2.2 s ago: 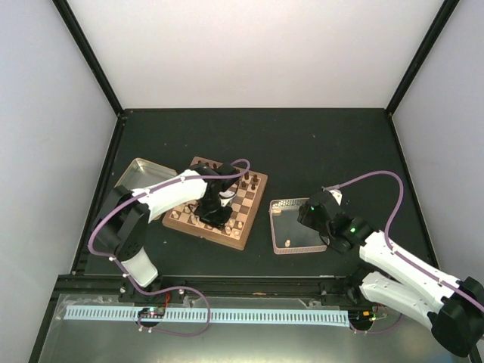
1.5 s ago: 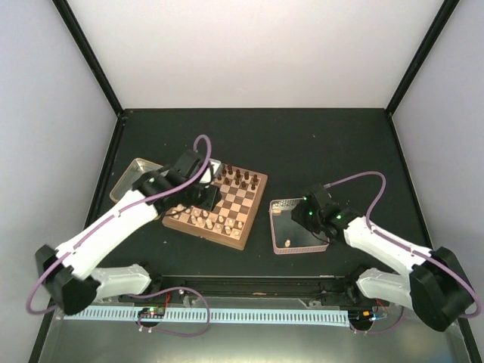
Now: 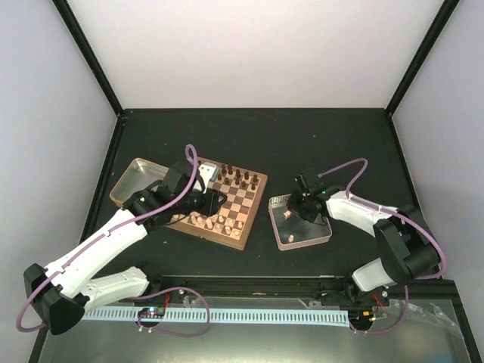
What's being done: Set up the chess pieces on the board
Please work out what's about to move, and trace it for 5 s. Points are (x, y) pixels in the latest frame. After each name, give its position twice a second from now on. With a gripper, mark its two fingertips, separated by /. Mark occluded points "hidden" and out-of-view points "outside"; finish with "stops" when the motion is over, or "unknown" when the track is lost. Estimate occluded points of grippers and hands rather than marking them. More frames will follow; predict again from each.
light wooden chess piece: (287, 214) (289, 217) (293, 219) (296, 219) hidden hidden (297, 221) hidden hidden (252, 195) (245, 197)
robot's left gripper: (216, 195)/(226, 198) (216, 193)/(227, 197) (216, 193)/(227, 197) (216, 193)/(227, 197) (217, 194)/(227, 198) (217, 194)/(227, 198) (217, 194)/(227, 198) (218, 194)/(228, 198) (219, 192)/(231, 195) (227, 186)/(239, 191) (242, 194)/(244, 195)
robot's right gripper: (290, 207)/(294, 210) (283, 208)/(293, 211) (291, 213)/(302, 215) (290, 211)/(303, 212) (289, 217)/(299, 221) (290, 211)/(301, 214) (293, 211)/(305, 213) (297, 218)/(302, 219) (291, 205)/(294, 205) (249, 200)/(251, 197) (239, 203)/(241, 200)

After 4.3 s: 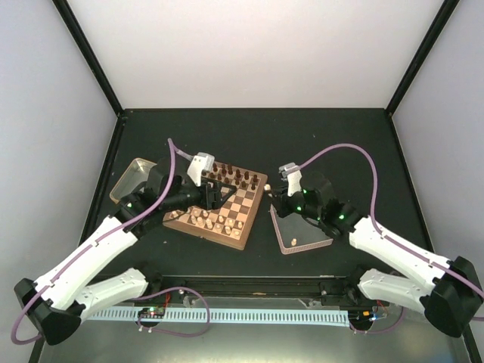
light wooden chess piece: (268, 188) (247, 196) (242, 198) (237, 199) (223, 203) hidden hidden hidden hidden hidden (185, 216)
robot's left gripper: (221, 184)/(235, 188) (237, 192)/(245, 195) (241, 195)/(243, 196) (240, 198)/(241, 198) (219, 195)/(222, 195) (181, 207)/(184, 207) (178, 211)/(180, 211) (182, 211)/(184, 210) (181, 212)/(183, 212) (177, 214)/(186, 212) (179, 197)/(191, 195)
robot's right gripper: (265, 193)/(268, 192) (241, 201)/(242, 198) (240, 203)/(241, 200) (239, 204)/(240, 201) (244, 209)/(255, 195) (266, 197)/(282, 191) (274, 196)/(291, 194) (275, 196)/(292, 194) (275, 196)/(292, 194) (276, 196)/(294, 195) (287, 195)/(306, 191)

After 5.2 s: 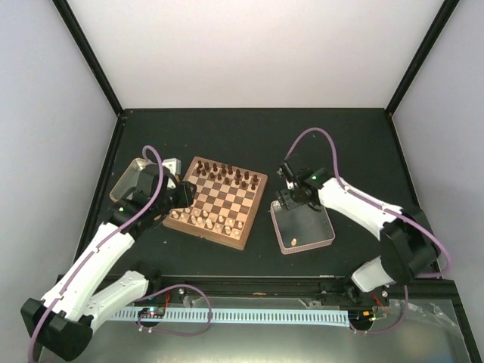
light wooden pawn: (293, 242) (293, 242) (281, 231) (275, 219) (276, 219) (277, 219) hidden hidden hidden hidden hidden
robot's left gripper: (182, 189)/(195, 187) (181, 188)/(195, 188) (182, 187)/(195, 187) (185, 188)/(198, 188) (185, 188)/(199, 188) (187, 186)/(201, 185) (189, 183)/(202, 181) (176, 183)/(190, 181) (162, 188)/(177, 189) (161, 192)/(177, 193) (161, 193)/(177, 194)
robot's right gripper: (283, 201)/(303, 192) (280, 205)/(297, 192) (297, 202)/(304, 197) (316, 206)/(321, 205) (295, 194)/(308, 194) (273, 215)/(282, 213) (276, 215)/(278, 215) (270, 204)/(272, 204) (233, 200)/(235, 200) (212, 208)/(214, 207) (213, 215)/(215, 214)

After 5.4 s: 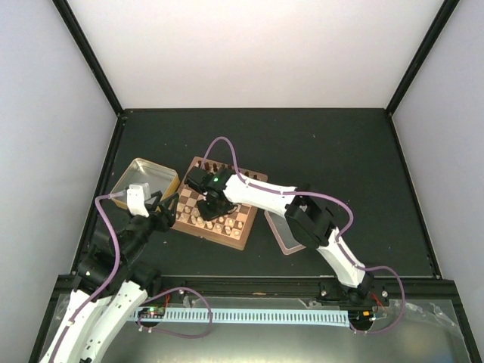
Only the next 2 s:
robot's left gripper: (161, 193)/(177, 194) (161, 193)/(177, 194) (160, 193)/(178, 194) (146, 185)/(174, 191) (115, 180)/(148, 189)
robot's right gripper: (211, 216)/(215, 214) (211, 216)/(217, 214) (213, 198)/(225, 194) (284, 185)/(309, 182) (346, 178)/(382, 178)

